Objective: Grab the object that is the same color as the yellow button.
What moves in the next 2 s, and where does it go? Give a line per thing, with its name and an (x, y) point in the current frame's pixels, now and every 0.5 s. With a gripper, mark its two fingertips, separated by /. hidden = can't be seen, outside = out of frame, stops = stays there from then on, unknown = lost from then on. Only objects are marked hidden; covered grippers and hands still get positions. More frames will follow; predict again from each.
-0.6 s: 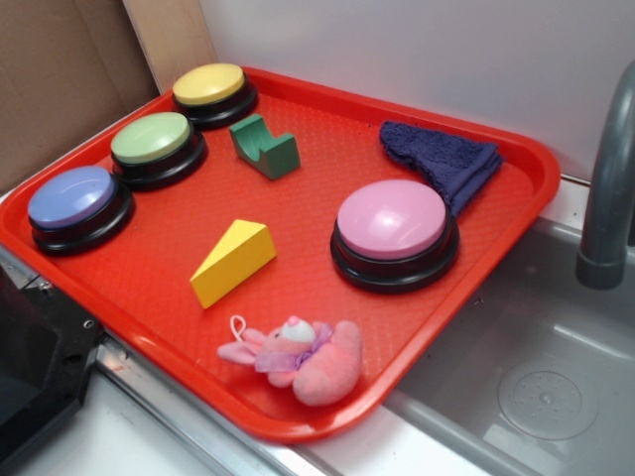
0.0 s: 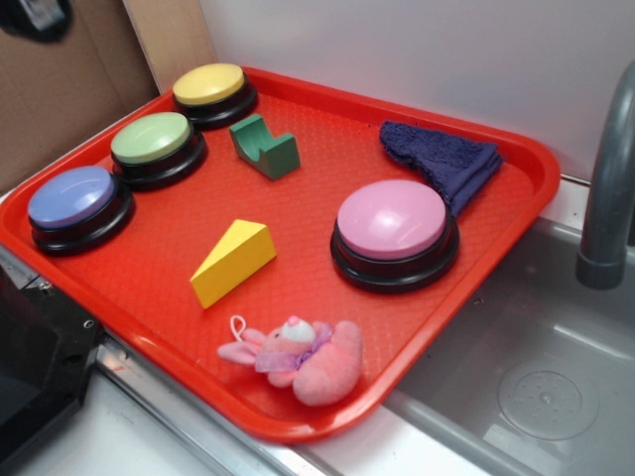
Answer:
yellow wedge block: (233, 262) (233, 262) (233, 262) (227, 260) (200, 215)
robot's right gripper: (3, 15)/(54, 28) (124, 156)/(187, 175) (194, 234)/(261, 251) (222, 258)/(272, 271) (213, 232)/(248, 240)

